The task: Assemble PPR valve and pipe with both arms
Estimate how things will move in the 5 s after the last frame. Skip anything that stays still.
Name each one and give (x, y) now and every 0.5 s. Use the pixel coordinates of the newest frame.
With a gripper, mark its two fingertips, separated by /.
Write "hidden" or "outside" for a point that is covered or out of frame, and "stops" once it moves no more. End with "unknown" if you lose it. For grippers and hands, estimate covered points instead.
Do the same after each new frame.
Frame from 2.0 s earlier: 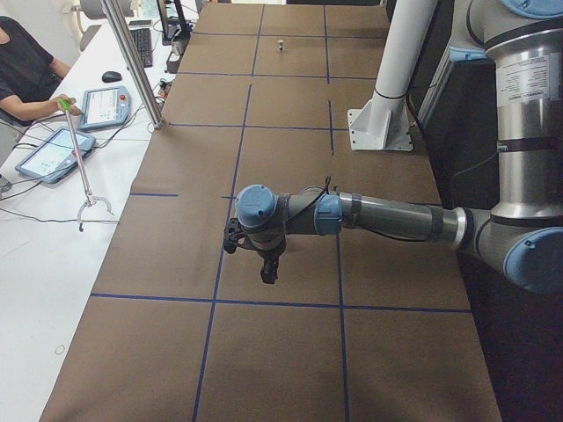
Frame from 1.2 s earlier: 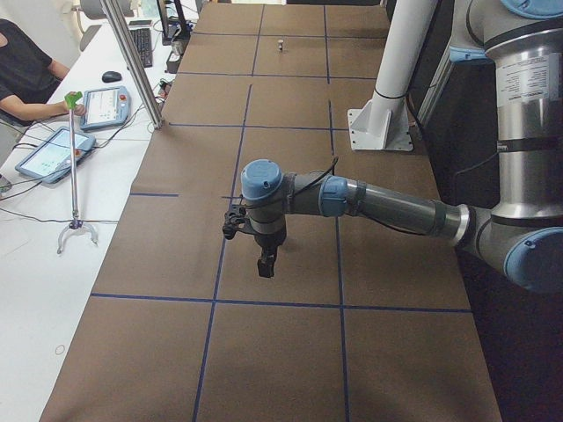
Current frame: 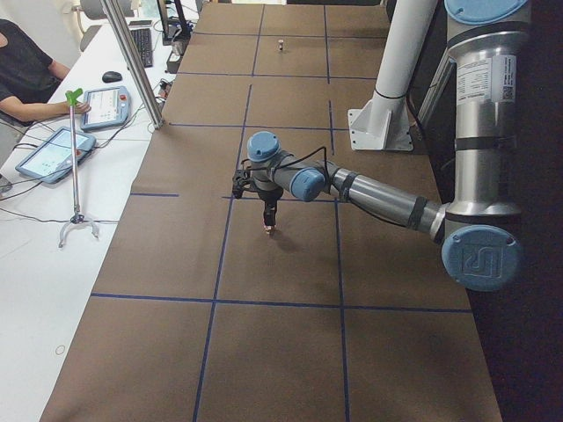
white pipe fitting with brass band: (270, 223) (270, 223) (270, 222) (269, 219) (269, 204) (273, 155) (276, 118) (273, 118) stops
robot's left gripper: (272, 224)/(275, 201) (267, 230)/(271, 209) (267, 229)/(272, 209) (269, 224)/(271, 214) (266, 206)/(267, 199) (276, 144)/(276, 137) (275, 113)/(275, 107) (270, 113)/(270, 107) (272, 115)/(272, 110) (273, 115)/(273, 110) (274, 114)/(273, 102)

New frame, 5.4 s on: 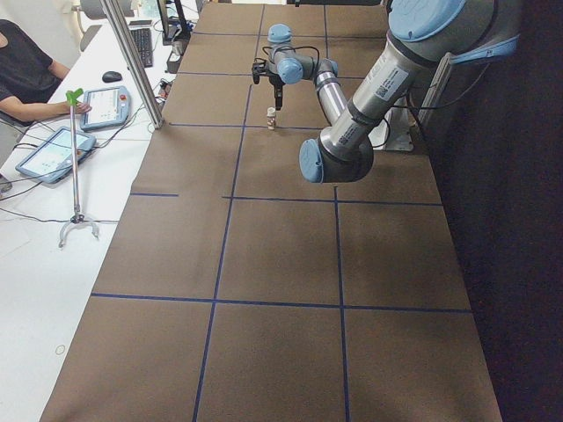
robot's left gripper: (277, 109)/(277, 96) (281, 109)/(281, 94) (282, 108)/(281, 93) (282, 108)/(281, 93) (282, 107)/(281, 92) (282, 107)/(281, 92) (282, 107)/(281, 92) (282, 106)/(281, 91) (282, 105)/(281, 90) (284, 108)/(284, 92) (287, 120)/(287, 104)
robot's right gripper: (297, 4)/outside (288, 23)/(286, 16) (282, 40)/(278, 32) (284, 42)/(276, 35) (287, 41)/(278, 35) (287, 41)/(277, 36) (287, 42)/(277, 37) (285, 43)/(279, 40) (283, 43)/(280, 41) (279, 42)/(276, 40) (278, 58)/(276, 56)

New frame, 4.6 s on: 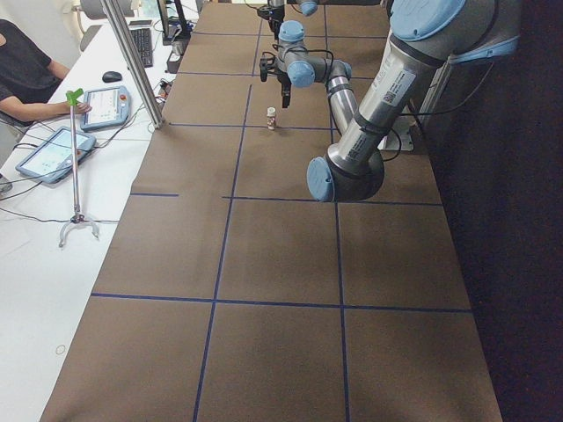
small white PPR valve: hidden (277, 61) (277, 69) (276, 83) (275, 93) (273, 96) (272, 101) (271, 106) stops
robot's left gripper: (285, 109)/(284, 93) (288, 122)/(287, 106) (287, 138)/(287, 122) (289, 150)/(289, 134) (289, 151)/(290, 134) (289, 151)/(290, 134) (289, 151)/(289, 134) (289, 150)/(289, 133) (289, 150)/(289, 133) (289, 150)/(289, 133) (287, 154)/(289, 137)
robot's right gripper: (278, 43)/(276, 41) (278, 61)/(277, 59) (284, 77)/(284, 75) (281, 92)/(283, 89) (275, 101)/(278, 98) (273, 102)/(276, 99) (271, 103)/(274, 99) (271, 104)/(273, 100) (270, 104)/(274, 100) (266, 107)/(274, 98) (264, 84)/(272, 76)

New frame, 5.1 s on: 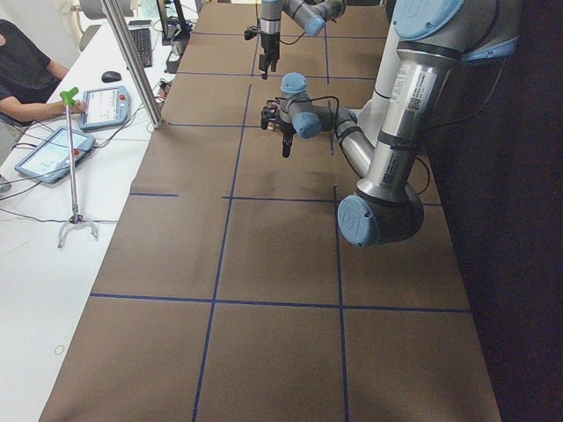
robot's left gripper: (286, 157)/(288, 140) (278, 182)/(284, 165) (263, 201)/(272, 181) (253, 236)/(265, 211) (262, 281)/(275, 253) (283, 313)/(290, 281) (282, 312)/(287, 279) (277, 307)/(282, 275) (276, 306)/(282, 274) (279, 306)/(284, 274) (282, 309)/(287, 277)
robot's right gripper: (265, 78)/(273, 71) (268, 43)/(271, 35) (271, 16)/(271, 9) outside outside stops

